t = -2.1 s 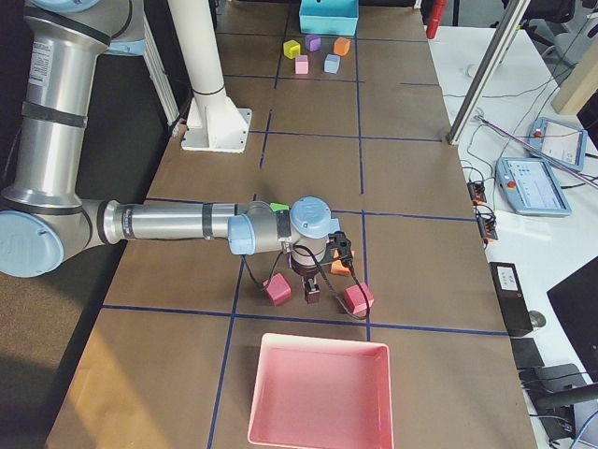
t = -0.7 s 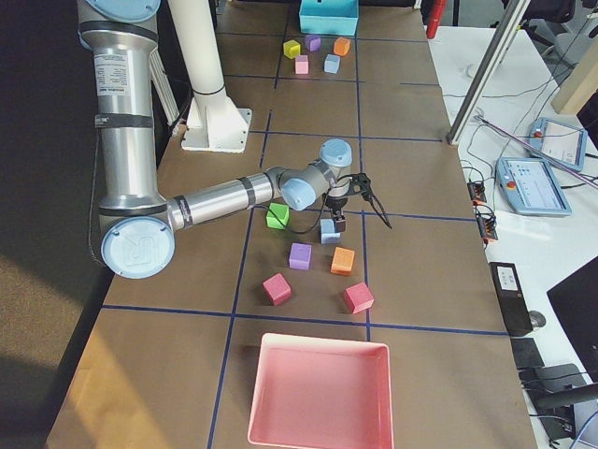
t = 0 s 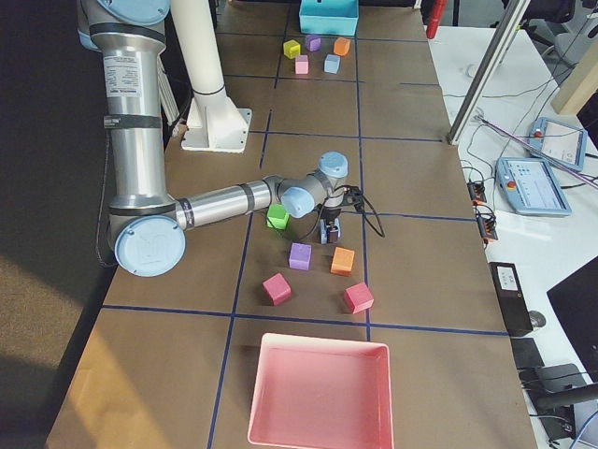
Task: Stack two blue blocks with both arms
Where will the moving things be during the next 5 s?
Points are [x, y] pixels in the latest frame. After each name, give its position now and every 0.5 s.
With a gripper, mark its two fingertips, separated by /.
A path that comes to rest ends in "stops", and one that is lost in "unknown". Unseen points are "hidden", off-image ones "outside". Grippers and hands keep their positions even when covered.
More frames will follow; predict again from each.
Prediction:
light blue block: [330, 231] [331, 231] [338, 197] [336, 169] [331, 145] [327, 126] stops
left gripper: [331, 241]/[329, 226] [332, 239]/[330, 226] [338, 204]/[338, 193] [334, 175]/[336, 166] [326, 150]/[330, 142] [326, 135]/[331, 129] [350, 152]/[355, 147] [360, 185]/[363, 180] [332, 257]/[331, 250] [319, 288]/[317, 281] [316, 293]/[313, 286]

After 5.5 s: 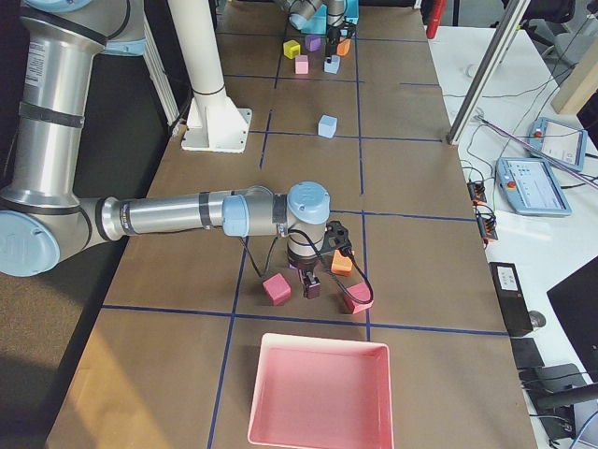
light blue block: [332, 64] [335, 66] [337, 69] [333, 86] [330, 104] [328, 113] stops
right gripper: [329, 63]/[332, 56] [333, 67]/[335, 61] [336, 73]/[337, 66] [332, 91]/[333, 84] [328, 110]/[329, 102] [325, 119]/[327, 110] [324, 119]/[326, 110] [330, 101]/[332, 93] outside outside outside

